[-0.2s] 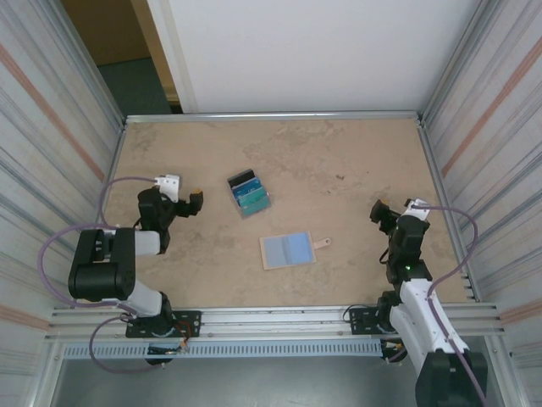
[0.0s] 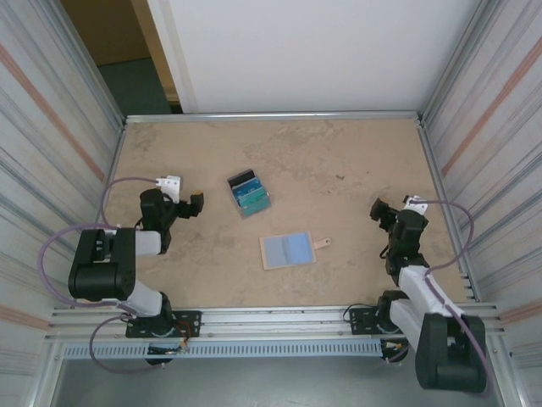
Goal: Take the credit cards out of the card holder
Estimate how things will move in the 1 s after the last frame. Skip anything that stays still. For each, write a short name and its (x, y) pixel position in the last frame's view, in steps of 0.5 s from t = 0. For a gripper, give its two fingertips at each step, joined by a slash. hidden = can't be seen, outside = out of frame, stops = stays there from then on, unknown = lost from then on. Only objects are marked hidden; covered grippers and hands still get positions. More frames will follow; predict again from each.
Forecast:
robot's right gripper: (385, 199)/(413, 211) (375, 191)/(403, 200) (367, 188)/(394, 194)

